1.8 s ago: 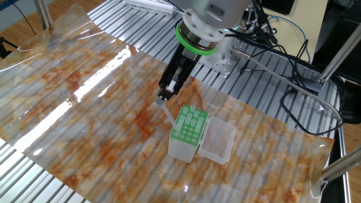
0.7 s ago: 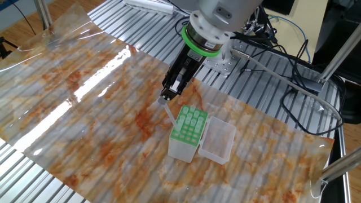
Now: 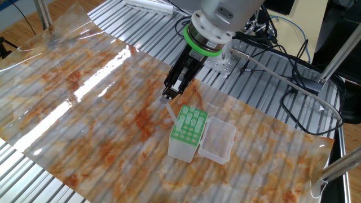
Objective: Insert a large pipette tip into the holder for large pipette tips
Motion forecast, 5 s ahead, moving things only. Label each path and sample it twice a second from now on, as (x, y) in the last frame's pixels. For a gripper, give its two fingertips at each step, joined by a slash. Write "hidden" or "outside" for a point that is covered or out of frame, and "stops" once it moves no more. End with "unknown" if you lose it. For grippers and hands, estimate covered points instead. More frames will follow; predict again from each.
gripper: (163, 100)/(164, 98) (164, 98)/(165, 96) (165, 98)/(166, 95) (166, 98)/(167, 96) (166, 98)/(167, 95) (166, 98)/(167, 96) (166, 98)/(167, 96) (166, 98)/(167, 96) (166, 98)/(167, 96) (166, 98)/(167, 95) (172, 97)/(173, 94)

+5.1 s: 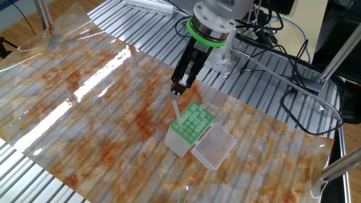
large translucent pipette tip: (177, 112) (177, 112) (176, 112) (175, 113) (175, 113) (175, 119) (175, 125) (175, 129) stops

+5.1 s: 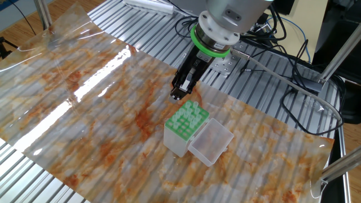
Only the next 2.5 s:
gripper: (170, 100)/(172, 95) (170, 97)/(170, 97) (164, 95)/(164, 95) (151, 92)/(151, 92) (138, 90)/(138, 90) (127, 88)/(127, 88)

